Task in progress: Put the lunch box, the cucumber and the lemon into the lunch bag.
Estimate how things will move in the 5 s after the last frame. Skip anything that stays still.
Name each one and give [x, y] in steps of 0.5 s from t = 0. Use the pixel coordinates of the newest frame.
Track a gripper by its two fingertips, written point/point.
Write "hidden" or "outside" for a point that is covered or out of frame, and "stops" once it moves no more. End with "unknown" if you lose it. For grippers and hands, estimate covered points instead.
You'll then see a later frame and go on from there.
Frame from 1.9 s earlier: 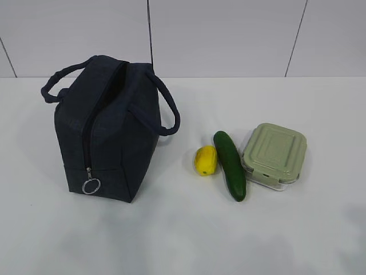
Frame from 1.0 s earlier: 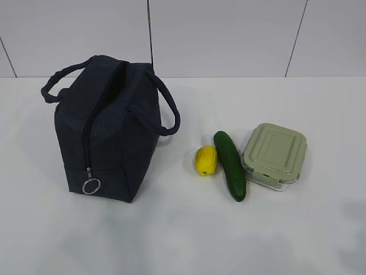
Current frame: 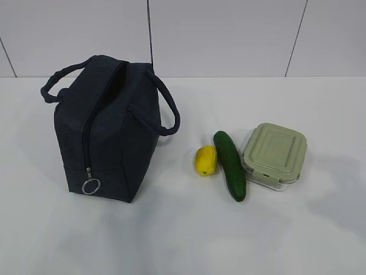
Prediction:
robot's right gripper: outside outside [333, 168]/[354, 174] [301, 160]/[314, 167] [296, 153]/[306, 163] [315, 151]/[322, 161] [321, 159]/[329, 168] [319, 138]/[334, 157] [305, 149]/[317, 170] [302, 148]/[313, 167] [298, 150]/[308, 168]

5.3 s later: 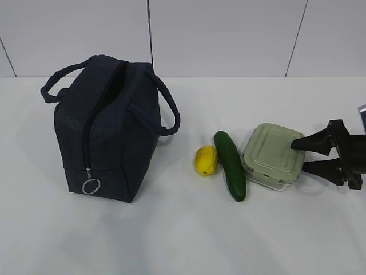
green-lidded lunch box: [274, 156] [270, 155] [267, 154] [265, 154] [265, 153] [265, 153] [265, 152] [263, 152] [261, 153] stops
green cucumber: [230, 166] [228, 165] [225, 164] [224, 163] [224, 163] [223, 163] [223, 163] [222, 163] [220, 163] stops
robot's right gripper: [294, 147]/[304, 166] [284, 148]/[295, 165] [279, 150]/[288, 168] [277, 149]/[286, 168] [278, 149]/[287, 168] [278, 150]/[286, 168] [278, 151]/[285, 165] [278, 151]/[284, 164] [275, 151]/[281, 164] stops

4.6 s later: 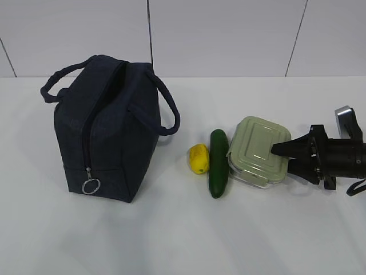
dark navy lunch bag: [109, 128] [109, 128] [109, 128] [109, 128] [109, 128] [109, 128] [109, 128] [109, 128] [109, 128] [109, 128] [112, 115]
green-lidded lunch box: [259, 152] [259, 155] [260, 151] [262, 143] [266, 130] [271, 110] [275, 94] [255, 82] [226, 73] [203, 50] [175, 51]
robot's left gripper: outside outside outside outside outside outside outside/[3, 127] [23, 88]/[39, 87] [56, 77]/[70, 75] [75, 92]/[88, 89] [95, 74]/[95, 74]
robot's right gripper: [274, 151]/[280, 163] [274, 153]/[279, 166] [275, 152]/[280, 163] [278, 144]/[284, 156] [283, 128]/[289, 141] [288, 108]/[293, 123] [294, 89]/[298, 106] [275, 77]/[279, 96] [243, 71]/[245, 92] [226, 45]/[229, 67] [196, 48]/[201, 68]

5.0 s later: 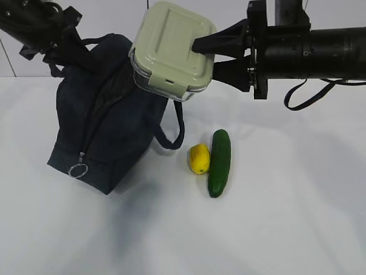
dark navy lunch bag: [113, 113] [123, 107] [125, 102] [114, 105] [109, 117] [108, 121] stops
green-lidded lunch box: [173, 52] [164, 82] [152, 96] [134, 96] [125, 112] [128, 115] [129, 118] [126, 120] [124, 122] stops
robot's left gripper: [96, 71]/[96, 71] [127, 48]/[127, 48] [141, 59]/[141, 59] [134, 55]/[134, 55] [138, 86]/[138, 86] [141, 94]/[141, 94] [141, 95]/[141, 95] [139, 97]/[139, 97] [128, 92]/[128, 92] [127, 94]/[127, 94] [125, 95]/[125, 95]
robot's right gripper: [194, 48]/[200, 68] [182, 73]/[189, 91] [165, 91]/[172, 107] [131, 92]/[139, 106] [132, 105]/[141, 117] [135, 113]/[144, 125] [135, 116]/[145, 130] [132, 115]/[142, 129] [139, 124]/[152, 133] [170, 117]/[187, 121] [220, 121]/[242, 123]

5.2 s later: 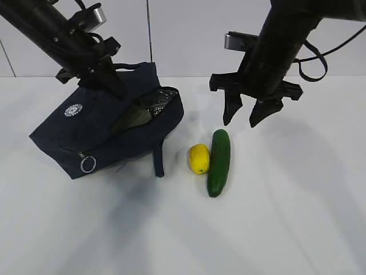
green cucumber: [219, 163] [219, 163] [219, 163] [219, 163] [219, 163] [219, 163] [218, 164] [212, 157] [190, 132] [162, 115] [145, 107]
robot's left gripper: [123, 97]/[123, 97] [123, 97]/[123, 97] [123, 97]/[123, 97] [123, 97]/[123, 97] [123, 97]/[123, 97] [122, 97]/[122, 97] [122, 97]/[122, 97] [115, 95]/[115, 95] [111, 95]/[111, 95] [119, 87]/[119, 87] [124, 83]/[124, 83]
robot's right gripper: [227, 122]/[250, 124] [228, 116]/[250, 120] [225, 129]/[246, 133] [218, 134]/[239, 139] [214, 135]/[235, 141] [211, 144]/[231, 151] [212, 146]/[228, 151] [211, 146]/[227, 150] [187, 113]/[202, 118] [152, 98]/[166, 108] [144, 85]/[156, 96]

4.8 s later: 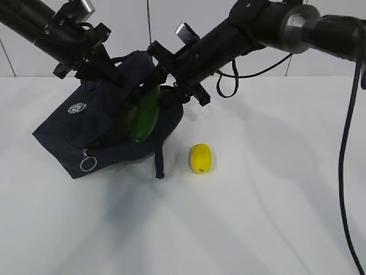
dark navy lunch bag: [109, 117] [110, 116] [110, 116] [105, 116] [100, 116] [96, 116] stops
green-lidded lunch box: [119, 123] [118, 123] [117, 123] [112, 123] [107, 123] [103, 123] stops
green cucumber: [147, 111] [143, 102] [144, 115] [140, 112] [137, 110] [134, 108] stops
robot's left gripper: [123, 85]/[123, 85] [125, 82]/[125, 82] [123, 83]/[123, 83] [99, 86]/[99, 86] [78, 88]/[78, 88] stops
robot's right gripper: [144, 93]/[156, 104] [142, 81]/[154, 92] [136, 80]/[155, 95] [138, 105]/[159, 115] [164, 101]/[187, 107] [179, 109]/[205, 112] [189, 139]/[215, 140] [188, 151]/[214, 153] [188, 158]/[213, 159] [188, 158]/[213, 160] [191, 161]/[211, 162]

